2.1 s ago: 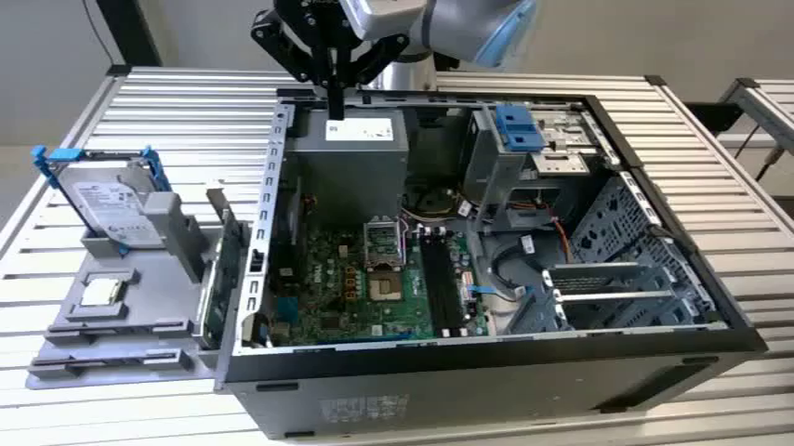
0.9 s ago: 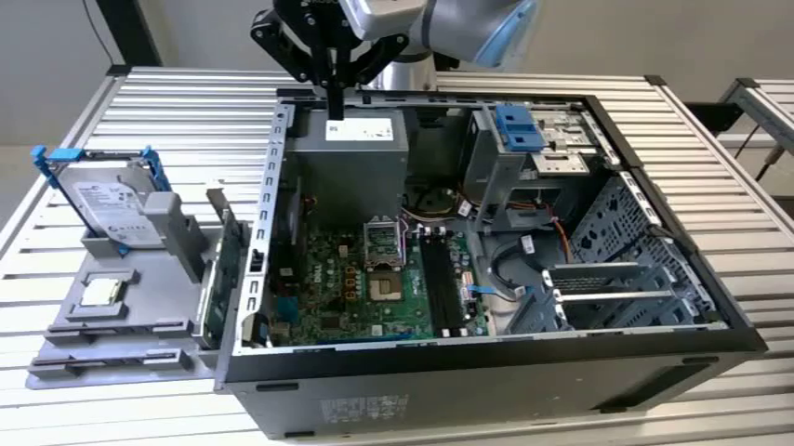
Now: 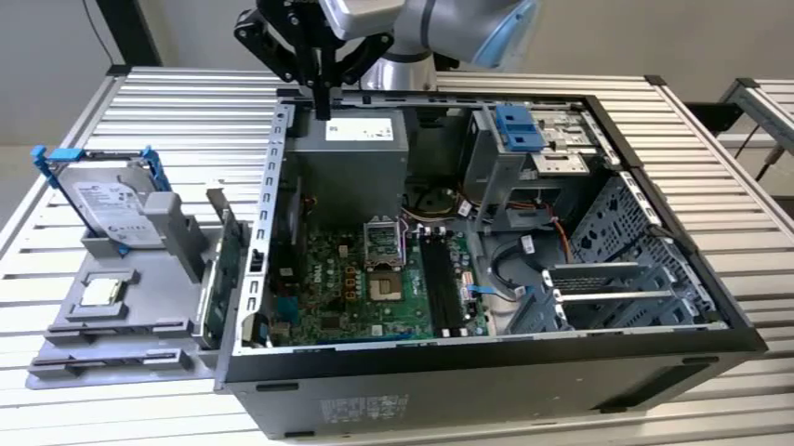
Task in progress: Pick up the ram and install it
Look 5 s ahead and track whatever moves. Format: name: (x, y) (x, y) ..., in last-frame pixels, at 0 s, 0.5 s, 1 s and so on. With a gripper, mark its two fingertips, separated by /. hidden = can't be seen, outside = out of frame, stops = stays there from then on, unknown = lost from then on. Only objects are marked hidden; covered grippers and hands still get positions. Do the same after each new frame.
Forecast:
gripper: (323, 120)/(323, 120) (312, 120)/(312, 120) (298, 121)/(298, 121) (282, 121)/(282, 121) (265, 121)/(265, 121) (247, 121)/(247, 121) (229, 122)/(229, 122) (212, 122)/(212, 122) (194, 122)/(194, 122) (178, 123)/(178, 123) (163, 124)/(163, 124)

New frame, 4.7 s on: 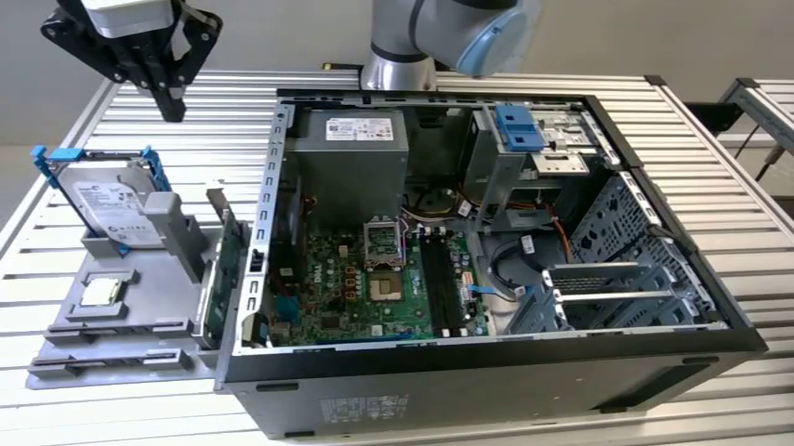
gripper: (172, 123)/(172, 123) (157, 124)/(157, 124) (142, 125)/(142, 125) (127, 126)/(127, 126) (111, 127)/(111, 127) (96, 128)/(96, 128) (80, 128)/(80, 128) (66, 129)/(66, 129) (64, 129)/(64, 129) (63, 130)/(63, 130) (59, 138)/(59, 138)

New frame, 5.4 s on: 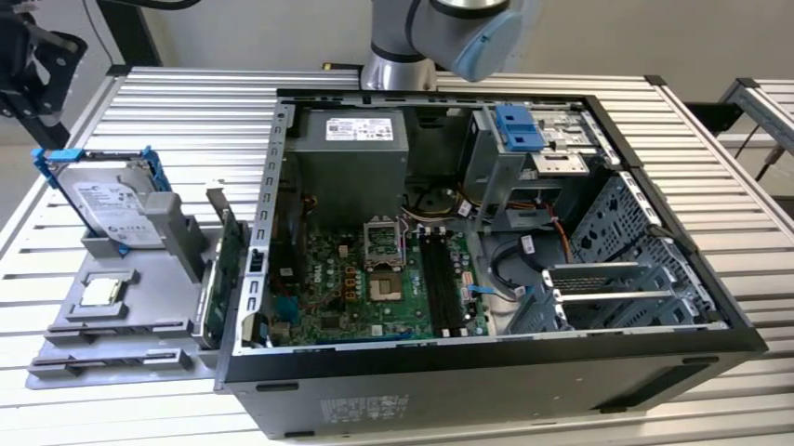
gripper: (50, 152)/(50, 152) (39, 172)/(39, 172) (27, 192)/(27, 192) (15, 214)/(15, 214) (4, 235)/(4, 235) outside outside outside stops

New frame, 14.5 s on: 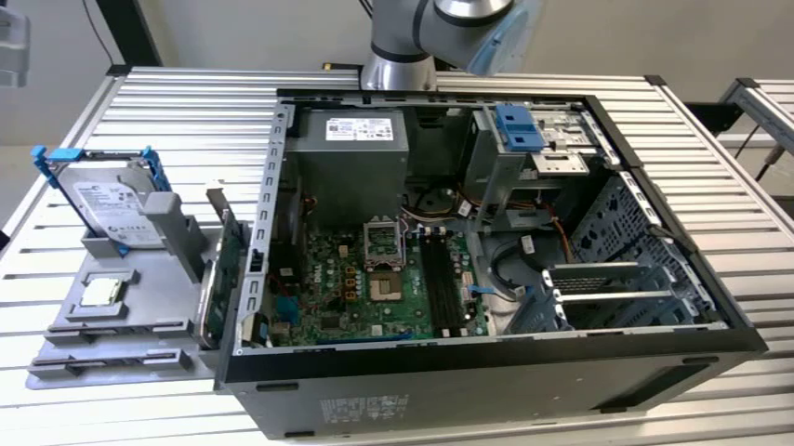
gripper: outside outside outside outside outside outside outside outside outside (5, 216)/outside (13, 223)/outside

